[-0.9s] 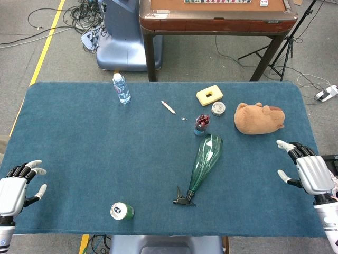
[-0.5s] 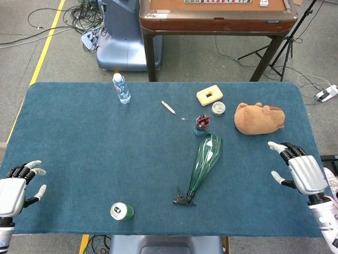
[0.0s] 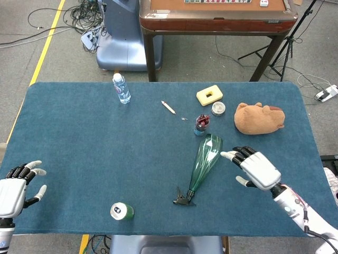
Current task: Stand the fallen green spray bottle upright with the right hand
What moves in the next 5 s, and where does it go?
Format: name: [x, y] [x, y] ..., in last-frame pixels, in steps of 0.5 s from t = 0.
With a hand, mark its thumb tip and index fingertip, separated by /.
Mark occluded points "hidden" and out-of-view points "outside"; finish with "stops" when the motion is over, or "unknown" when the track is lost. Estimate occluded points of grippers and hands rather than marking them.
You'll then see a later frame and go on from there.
green spray bottle: [202, 167] [202, 167] [202, 167] [201, 166] [200, 165] [197, 157] [202, 145] [195, 147] [192, 151] stops
left robot hand: [45, 186]/[45, 173] [43, 187]/[43, 174] [41, 187]/[41, 175] [39, 188]/[39, 175] [38, 189]/[38, 176] [39, 189]/[39, 176] stops
right robot hand: [237, 178]/[221, 153] [206, 182]/[193, 167] [193, 183]/[182, 175] [193, 183]/[183, 178] [192, 181]/[183, 175] [192, 171]/[186, 158] [199, 152]/[199, 137] [198, 147]/[194, 136] [193, 153]/[189, 140] [195, 156]/[187, 138] [197, 156]/[188, 135]

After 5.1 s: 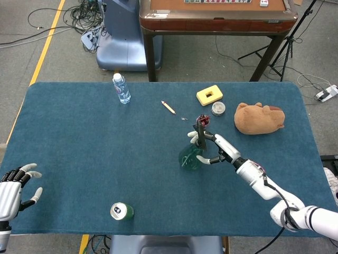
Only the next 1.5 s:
right robot hand: [197, 156]/[188, 135] [198, 165]/[190, 133] [206, 165]/[201, 127] [230, 162]/[227, 133]

